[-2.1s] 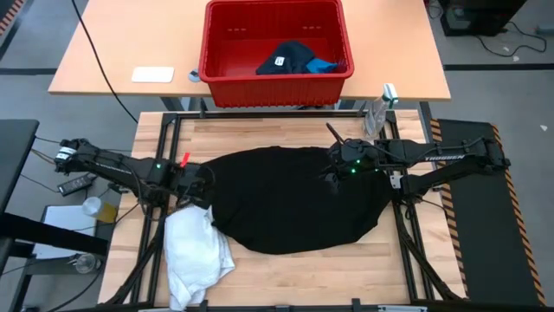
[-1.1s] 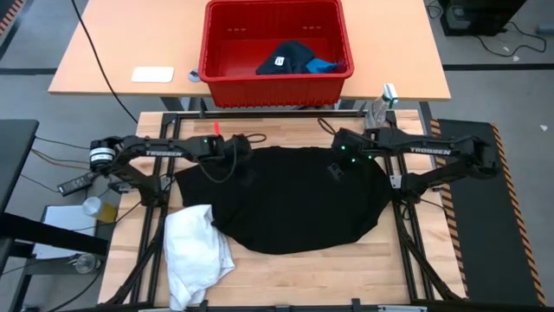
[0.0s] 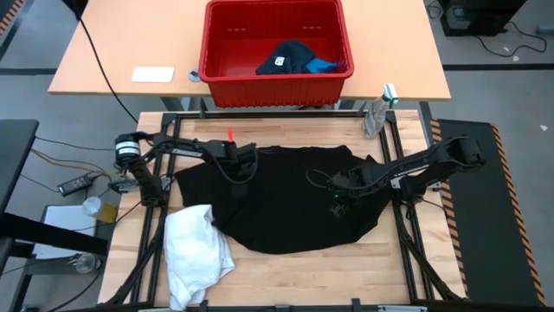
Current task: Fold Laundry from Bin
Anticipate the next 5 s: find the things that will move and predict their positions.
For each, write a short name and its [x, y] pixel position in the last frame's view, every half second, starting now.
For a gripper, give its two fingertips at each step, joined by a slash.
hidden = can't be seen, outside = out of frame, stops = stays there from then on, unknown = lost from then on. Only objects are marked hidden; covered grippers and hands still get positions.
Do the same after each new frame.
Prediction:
black t-shirt: [288, 197] [291, 200] [294, 202] [298, 203] [305, 198] [313, 192] [312, 194] [307, 203] [304, 209] [302, 209] [297, 207]
robot's left gripper: [242, 179]/[244, 186] [261, 160]/[263, 168] [263, 167]/[264, 175] [246, 201]/[249, 209] [255, 180]/[257, 188] [263, 155]/[266, 163] [264, 182]/[266, 191] [257, 187]/[258, 196] [264, 203]/[264, 212] [259, 207]/[259, 216] [255, 184]/[254, 194]
robot's right gripper: [340, 208]/[346, 202] [335, 245]/[340, 239] [314, 215]/[319, 208] [322, 182]/[326, 176] [341, 208]/[345, 202] [320, 229]/[324, 224] [346, 204]/[352, 199] [328, 250]/[332, 245] [352, 219]/[356, 213] [349, 252]/[352, 246] [344, 244]/[346, 236]

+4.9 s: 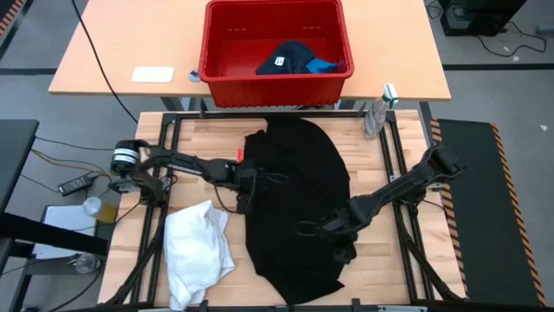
black t-shirt: [297, 207] [297, 207] [296, 208] [291, 211] [286, 214] [284, 216] [284, 216] [284, 216] [284, 215] [288, 213] [292, 211]
robot's left gripper: [256, 186]/[256, 195] [256, 212]/[255, 221] [262, 251]/[261, 261] [264, 243]/[263, 253] [243, 258]/[242, 267] [258, 220]/[260, 228] [268, 189]/[271, 195] [268, 173]/[271, 179] [267, 169]/[270, 175] [265, 175]/[267, 182] [265, 176]/[268, 183]
robot's right gripper: [343, 253]/[345, 245] [323, 224]/[326, 217] [331, 235]/[333, 228] [343, 243]/[348, 236] [342, 283]/[345, 277] [331, 225]/[335, 220] [322, 155]/[327, 151] [312, 135]/[321, 130] [304, 126]/[311, 122] [317, 121]/[317, 121] [324, 124]/[329, 122]

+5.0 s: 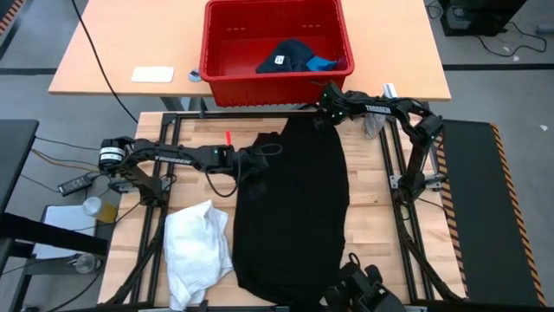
robot's left gripper: [265, 176]/[268, 183] [255, 178]/[256, 185] [244, 179]/[245, 186] [245, 169]/[246, 175] [246, 165]/[248, 172] [246, 161]/[248, 168] stops
robot's right gripper: [324, 124]/[329, 122] [321, 142]/[329, 137] [327, 181]/[334, 178] [337, 170]/[343, 167] [314, 173]/[319, 168] [294, 134]/[300, 130] [286, 127]/[292, 123] [286, 129]/[295, 125] [284, 124]/[292, 117] [284, 137]/[292, 132] [288, 134]/[291, 131]

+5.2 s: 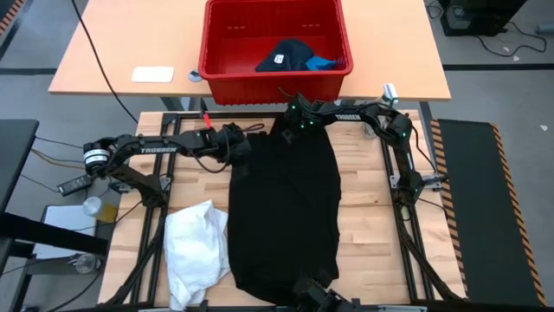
robot's left gripper: [248, 160]/[250, 166] [247, 160]/[250, 166] [247, 160]/[249, 166] [244, 145]/[247, 151] [241, 139]/[245, 142] [242, 129]/[251, 135] [246, 136]/[246, 137] [228, 130]/[228, 131] [229, 126]/[235, 134] [257, 204]/[258, 215] [264, 232]/[267, 243]
robot's right gripper: [290, 133]/[290, 133] [305, 125]/[306, 124] [316, 131]/[319, 129] [310, 157]/[315, 152] [313, 179]/[318, 174] [311, 181]/[317, 177] [312, 178]/[318, 174] [316, 178]/[323, 174] [317, 174]/[323, 171] [323, 205]/[327, 200] [330, 239]/[333, 233]

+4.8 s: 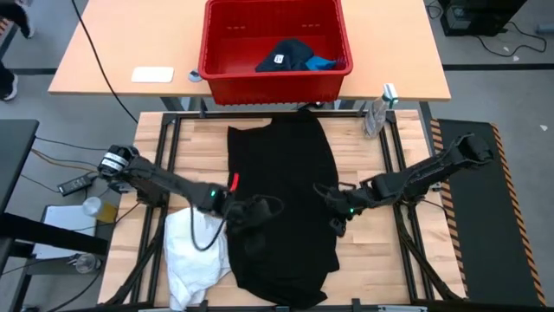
robot's left gripper: [266, 232]/[269, 241] [258, 247]/[262, 257] [256, 250]/[260, 260] [257, 249]/[261, 260] [266, 251]/[270, 262] [253, 267]/[258, 279] [245, 277]/[247, 289] [243, 258]/[249, 274] [247, 266]/[252, 283] [253, 256]/[259, 269] [243, 274]/[243, 274]
robot's right gripper: [324, 226]/[327, 219] [342, 259]/[347, 254] [336, 274]/[341, 270] [333, 265]/[338, 262] [323, 277]/[323, 277] [312, 277]/[312, 276] [301, 265]/[301, 265] [292, 240]/[292, 240] [289, 224]/[289, 224] [289, 219]/[289, 219] [288, 233]/[288, 233]

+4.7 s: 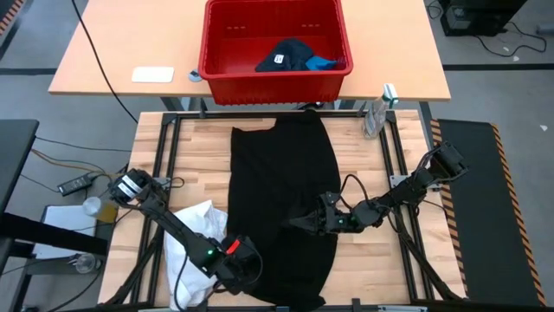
robot's left gripper: [256, 258]/[259, 264] [231, 283]/[231, 283] [213, 296]/[213, 296] [233, 300]/[233, 301] [233, 296]/[235, 303] [232, 294]/[234, 310] [229, 283]/[224, 295] [220, 295]/[221, 308] [235, 271]/[238, 280] [234, 268]/[235, 271] [230, 279]/[230, 279]
robot's right gripper: [289, 220]/[289, 220] [289, 242]/[289, 242] [302, 264]/[302, 264] [325, 283]/[325, 283] [334, 284]/[336, 278] [332, 281]/[332, 270] [328, 269]/[330, 260] [326, 267]/[328, 259] [324, 267]/[327, 259] [322, 282]/[322, 273] outside/[309, 309]

